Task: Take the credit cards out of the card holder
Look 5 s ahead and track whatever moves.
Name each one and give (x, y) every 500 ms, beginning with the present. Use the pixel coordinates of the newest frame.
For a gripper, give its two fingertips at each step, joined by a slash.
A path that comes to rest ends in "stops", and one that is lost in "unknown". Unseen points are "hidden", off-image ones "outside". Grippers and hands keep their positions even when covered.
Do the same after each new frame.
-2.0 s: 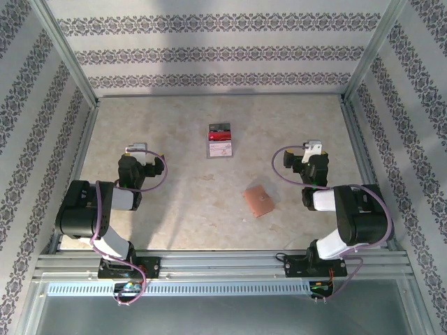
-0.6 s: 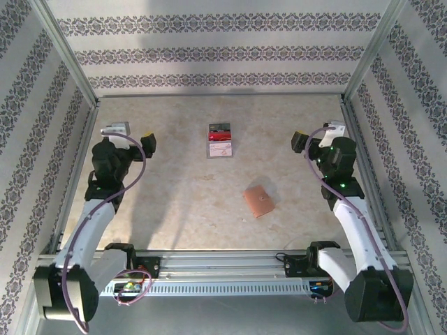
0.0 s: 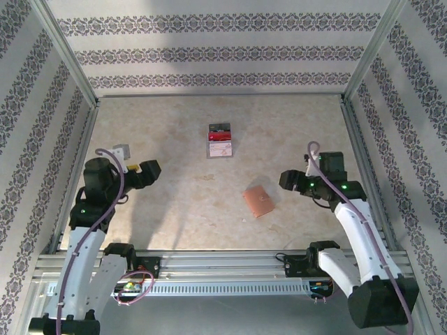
pink leather card holder: (258, 201) (258, 201) (255, 200) (252, 200) (250, 199) (251, 199) (253, 200) (254, 197) (242, 178) (239, 168) (237, 167)
robot's left gripper: (139, 166)/(158, 163) (178, 192)/(193, 189) (212, 192)/(227, 191) (212, 192)/(227, 190) (221, 194)/(234, 192) (234, 198)/(245, 196) (241, 200)/(246, 199) (245, 195)/(245, 195) (232, 177)/(233, 177) (228, 168)/(228, 168) (225, 166)/(226, 166)
robot's right gripper: (281, 180)/(298, 184) (266, 194)/(281, 199) (258, 199)/(272, 203) (250, 201)/(264, 204) (251, 197)/(265, 201) (263, 191)/(277, 196) (264, 193)/(277, 199) (262, 192)/(275, 198) (255, 180)/(263, 183) (245, 179)/(247, 175) (246, 175)/(246, 174)

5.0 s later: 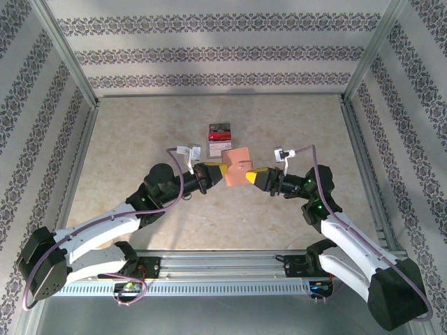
pink leather card holder: (237, 167) (237, 164) (234, 161) (225, 161) (218, 167) (216, 172) stops
robot's left gripper: (225, 166)/(226, 166) (214, 162)/(222, 166) (225, 162)/(228, 165) (222, 164)/(222, 165) (209, 172)/(210, 173) (211, 175)/(212, 175) stops
robot's right gripper: (246, 175)/(246, 174) (247, 173)/(247, 173) (244, 170)/(244, 170) (244, 169)/(247, 167) (246, 165)/(254, 166) (229, 171)/(239, 172) (219, 171)/(230, 172) (217, 174)/(226, 175) (220, 172)/(228, 172) (227, 171)/(228, 171) (238, 171)/(239, 172)

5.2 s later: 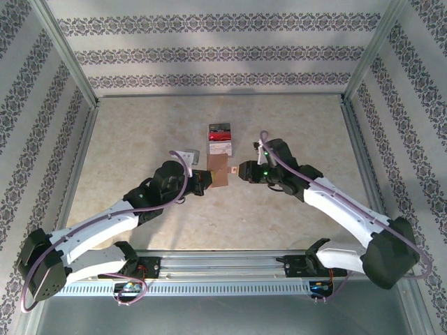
pink leather card holder: (218, 170) (221, 170) (223, 170) (225, 170) (230, 170) (234, 169) (236, 167) (234, 169) (234, 172) (239, 176) (241, 181)
robot's left gripper: (212, 174)/(213, 174) (214, 173)/(214, 173) (217, 173)/(218, 173) (218, 173)/(218, 174) (222, 172)/(223, 173) (227, 172)/(227, 173) (229, 170)/(229, 171) (229, 169)/(231, 170) (221, 172)/(229, 175) (216, 176)/(227, 177) (219, 178)/(230, 178)
robot's right gripper: (240, 170)/(246, 171) (239, 169)/(249, 168) (233, 171)/(241, 170) (242, 167)/(247, 167) (243, 169)/(247, 168) (245, 172)/(247, 171) (245, 171)/(245, 170) (245, 170)/(245, 170) (244, 175)/(244, 175) (249, 178)/(249, 178) (251, 183)/(252, 183)

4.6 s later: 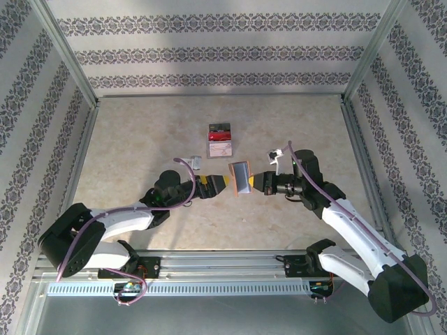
pink leather card holder: (240, 178) (241, 181) (235, 186) (236, 187) (237, 189) (238, 190) (240, 190) stops
robot's left gripper: (217, 178)/(228, 179) (220, 178)/(231, 178) (227, 180)/(232, 180) (227, 182)/(228, 182) (227, 182)/(228, 182) (230, 185)/(230, 185) (231, 184)/(232, 183) (231, 184)/(232, 183) (231, 184)/(232, 184) (232, 184)/(233, 184) (228, 182)/(232, 180)
robot's right gripper: (249, 180)/(250, 180) (251, 183)/(251, 183) (247, 186)/(248, 186) (243, 184)/(243, 184) (246, 186)/(251, 186) (241, 188)/(254, 188) (236, 194)/(253, 192) (234, 194)/(251, 192) (236, 194)/(251, 192) (241, 191)/(247, 190) (248, 190)/(249, 190)

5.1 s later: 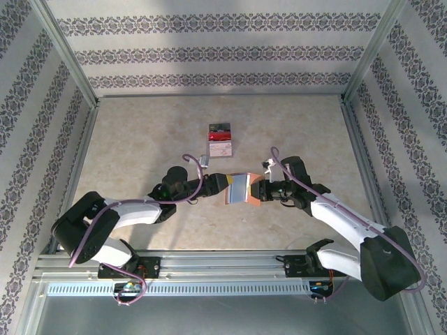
pink leather card holder: (243, 188) (245, 189) (245, 189) (244, 189) (245, 188) (245, 188) (244, 188) (240, 188) (233, 190) (234, 192) (238, 198)
robot's left gripper: (228, 181)/(232, 179) (231, 181)/(233, 180) (231, 183)/(233, 182) (231, 183)/(233, 182) (231, 182)/(233, 182) (231, 183)/(233, 182) (232, 185)/(232, 185) (225, 182)/(225, 182) (218, 186)/(218, 186) (221, 188)/(221, 188) (224, 194)/(224, 194)
robot's right gripper: (249, 190)/(250, 190) (250, 191)/(250, 191) (248, 191)/(249, 191) (248, 191)/(249, 191) (248, 190)/(249, 190) (248, 190)/(249, 190) (248, 191)/(249, 191) (249, 187)/(262, 188) (238, 186)/(248, 185) (239, 192)/(241, 192) (246, 199)/(247, 199)

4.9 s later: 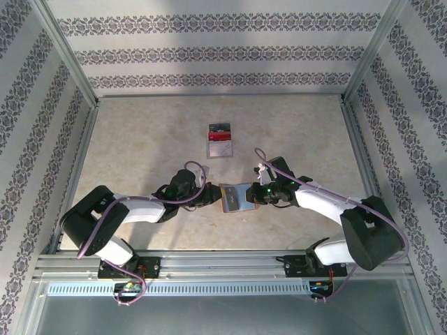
robot's left gripper: (224, 193)/(224, 193) (221, 198)/(223, 197) (208, 191)/(213, 189) (217, 193)/(218, 193) (228, 199)/(228, 199) (225, 204)/(226, 204) (223, 203)/(223, 203) stops
robot's right gripper: (246, 198)/(246, 198) (247, 203)/(248, 204) (247, 204)/(247, 204) (247, 204)/(247, 204) (246, 204)/(246, 204) (246, 204)/(246, 204) (246, 204)/(247, 204) (243, 192)/(248, 194) (235, 199)/(239, 200) stops

